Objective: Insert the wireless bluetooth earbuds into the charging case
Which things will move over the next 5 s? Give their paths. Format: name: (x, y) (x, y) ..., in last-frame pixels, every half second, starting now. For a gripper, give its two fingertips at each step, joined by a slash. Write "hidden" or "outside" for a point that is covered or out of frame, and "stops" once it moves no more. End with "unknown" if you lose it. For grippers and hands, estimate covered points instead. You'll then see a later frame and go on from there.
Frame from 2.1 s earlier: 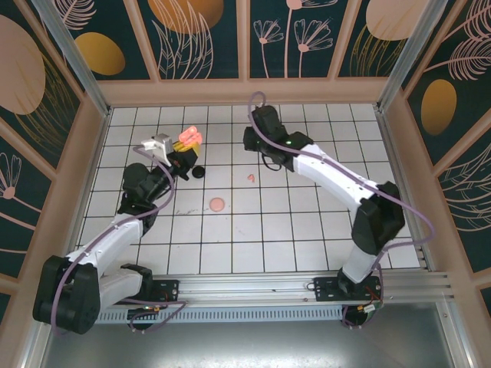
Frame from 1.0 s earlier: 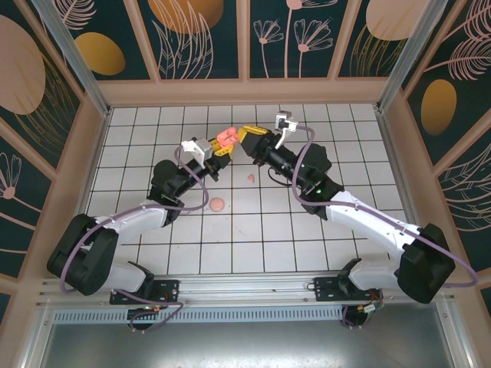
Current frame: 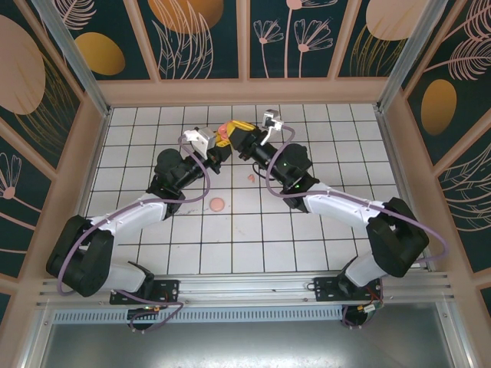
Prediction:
pink charging case: (227, 131) (226, 131) (226, 132) (225, 133) (222, 137) (221, 139) stops
robot's right gripper: (230, 124)/(233, 123) (226, 124)/(230, 123) (225, 123)/(228, 122) (225, 123)/(228, 122) (220, 127)/(223, 125) (219, 127)/(223, 125) (221, 130)/(224, 128) (221, 134)/(223, 133) (224, 135)/(226, 134) (225, 134)/(227, 132) (220, 134)/(223, 132)

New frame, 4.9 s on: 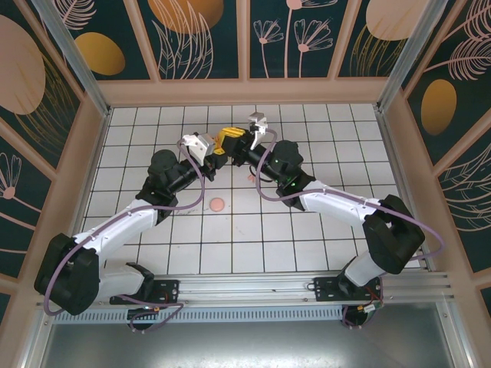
pink charging case: (219, 141) (219, 141) (219, 141) (219, 141) (220, 141) (221, 140) (224, 137) (229, 137) (231, 149) (232, 158) (234, 158)
pink earbud: hidden hidden hidden hidden hidden hidden hidden (235, 138) (237, 150) (238, 160) (239, 160)
robot's left gripper: (227, 142)/(230, 146) (227, 144)/(230, 147) (227, 144)/(230, 147) (225, 144)/(229, 147) (226, 145)/(229, 148) (227, 144)/(230, 148) (229, 141)/(232, 145) (228, 142)/(232, 146) (231, 156)/(234, 159) (233, 163)/(236, 166) (234, 162)/(237, 165)
robot's right gripper: (220, 133)/(223, 132) (221, 134)/(226, 132) (222, 135)/(225, 133) (219, 137)/(224, 134) (217, 139)/(225, 133) (216, 141)/(228, 133) (221, 137)/(232, 129) (238, 143)/(251, 139) (249, 151)/(264, 150) (253, 160)/(267, 162) (245, 170)/(247, 170)

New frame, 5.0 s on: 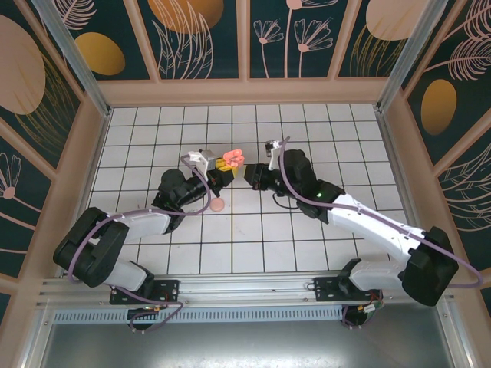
pink charging case: (234, 158) (234, 157) (234, 157) (234, 157) (235, 158) (235, 158) (235, 157) (235, 157) (235, 156) (229, 152) (215, 152)
pink earbud: (239, 160) (239, 159) hidden hidden hidden hidden (239, 159) (240, 159) (240, 158) (234, 154) (221, 153)
robot's left gripper: (234, 162)/(237, 165) (234, 161)/(237, 164) (235, 161)/(237, 164) (235, 162)/(237, 165) (236, 163)/(238, 166) (236, 163)/(238, 166) (236, 162)/(238, 165) (237, 162)/(239, 165) (236, 161)/(239, 164) (229, 157)/(232, 161) (216, 157)/(219, 160)
robot's right gripper: (245, 170)/(247, 170) (238, 169)/(239, 169) (235, 162)/(237, 162) (237, 160)/(239, 160) (237, 153)/(238, 153) (241, 156)/(242, 156) (242, 159)/(244, 159) (239, 157)/(240, 157) (248, 151)/(249, 151) (261, 153)/(270, 154) (256, 181)/(273, 179)

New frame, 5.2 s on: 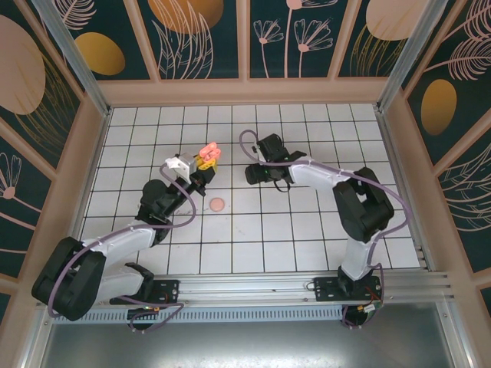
pink charging case: (209, 152) (203, 149) (203, 149) (204, 150) (205, 149) (206, 148) (209, 149) (214, 154) (221, 154) (229, 151) (229, 153)
pink earbud: (216, 153) (209, 149) (209, 149) (210, 150) (211, 150) (212, 149) (215, 149) (219, 155) (226, 156) (233, 153) (233, 154)
robot's left gripper: (210, 156)/(214, 159) (203, 154)/(207, 156) (204, 154)/(207, 156) (205, 154)/(208, 157) (206, 154)/(210, 156) (206, 152)/(210, 154) (209, 153)/(213, 156) (213, 157)/(216, 160) (224, 159)/(227, 162) (231, 156)/(234, 159) (231, 157)/(234, 161)
robot's right gripper: (251, 176)/(266, 172) (245, 177)/(259, 171) (246, 178)/(256, 172) (246, 177)/(254, 173) (247, 177)/(252, 175) (251, 178)/(255, 176) (258, 171)/(262, 170) (260, 144)/(266, 143) (243, 133)/(248, 131) (236, 145)/(241, 141) (236, 144)/(241, 140)

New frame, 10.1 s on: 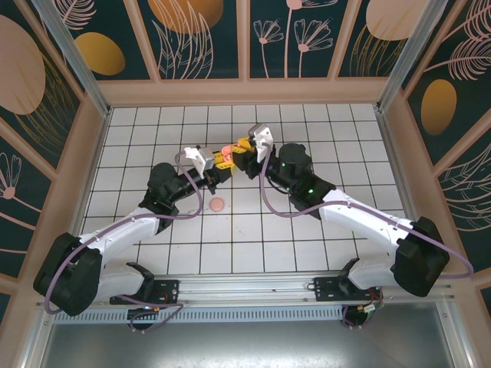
pink charging case: (231, 152) (232, 150) (234, 149) (226, 139) (222, 141) (219, 143) (216, 144) (215, 145) (214, 145) (211, 144) (209, 145)
pink earbud: hidden hidden hidden (232, 139) (228, 141) (225, 143) (223, 144) (221, 145) (220, 145) (217, 144) (216, 145)
pink earbud: hidden (237, 146) (251, 245) (258, 251) hidden hidden hidden hidden hidden hidden hidden
robot's left gripper: (233, 156)/(235, 161) (233, 155)/(236, 159) (234, 153)/(237, 158) (226, 142)/(230, 146) (221, 149)/(224, 153) (218, 148)/(222, 152) (218, 149)/(222, 152) (218, 149)/(221, 153) (215, 149)/(219, 152) (212, 148)/(216, 151) (210, 148)/(214, 151)
robot's right gripper: (232, 148)/(239, 143) (233, 150)/(243, 142) (236, 150)/(249, 140) (252, 173)/(265, 167) (248, 221)/(261, 222) (251, 251)/(262, 253) (251, 248)/(262, 250) (246, 241)/(257, 243) (248, 243)/(260, 245) (250, 245)/(262, 248) (254, 247)/(260, 247)

